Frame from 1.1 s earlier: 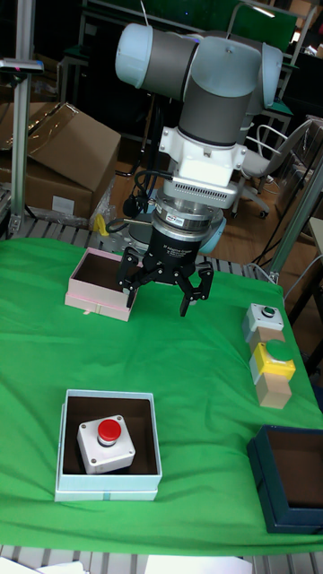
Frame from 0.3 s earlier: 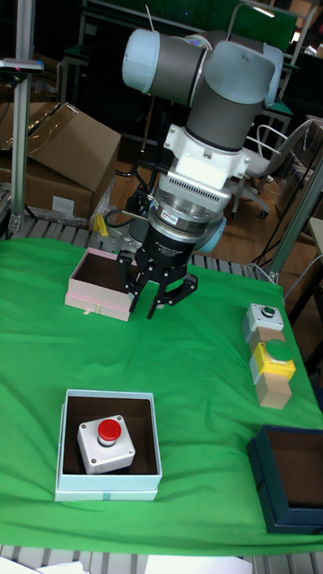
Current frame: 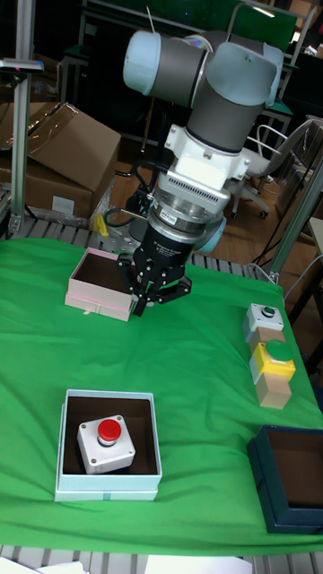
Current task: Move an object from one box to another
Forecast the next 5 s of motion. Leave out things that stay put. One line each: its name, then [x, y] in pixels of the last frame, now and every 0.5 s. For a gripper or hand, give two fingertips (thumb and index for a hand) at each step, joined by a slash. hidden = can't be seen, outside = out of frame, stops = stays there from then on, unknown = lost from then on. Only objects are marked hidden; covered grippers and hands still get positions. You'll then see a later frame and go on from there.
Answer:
white switch box with red button: [106, 446] [106, 446] [106, 446] [106, 446] [106, 446] [106, 446] [106, 446] [106, 446] [109, 437] [113, 426] [116, 394]
black two-finger gripper: [136, 315]/[140, 316] [127, 335]/[132, 336] [119, 355]/[124, 356] [112, 384]/[117, 385] [101, 413]/[130, 407] [91, 441]/[144, 429] [86, 451]/[141, 435] [82, 456]/[134, 437] [84, 444]/[137, 429] [88, 429]/[142, 419] [92, 395]/[145, 389]
human hand on the left: outside outside outside outside outside outside outside outside outside [304, 355]/[295, 355] [267, 339]/[259, 336]

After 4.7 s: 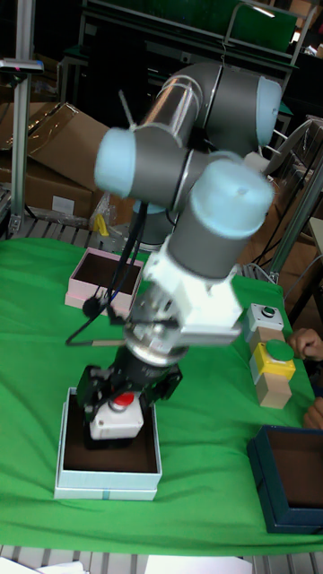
white switch box with red button: [115, 421] [118, 376] [121, 331] [122, 302] [120, 294] [136, 310] [138, 326] [133, 335] [128, 336] [125, 334] [122, 333]
pink open box: [103, 284] [104, 284] [104, 284] [108, 293] [128, 340] stops
black two-finger gripper: [90, 423]/[144, 415] [94, 377]/[145, 372] [98, 331]/[147, 330] [101, 301]/[147, 303] [100, 293]/[142, 296] [115, 309]/[157, 312] [117, 325]/[160, 326] [111, 335]/[155, 332] [111, 337]/[152, 333] [115, 333]/[151, 330] [119, 330]/[150, 328]
human hand on the left: [304, 355]/[295, 355] [243, 328]/[235, 324] [183, 300]/[175, 293] [149, 289]/[141, 280] [165, 316]/[151, 313] [219, 302]/[214, 309] [228, 301]/[227, 310] [228, 301]/[226, 311] [226, 299]/[224, 309] [224, 294]/[221, 305] [222, 289]/[217, 302]

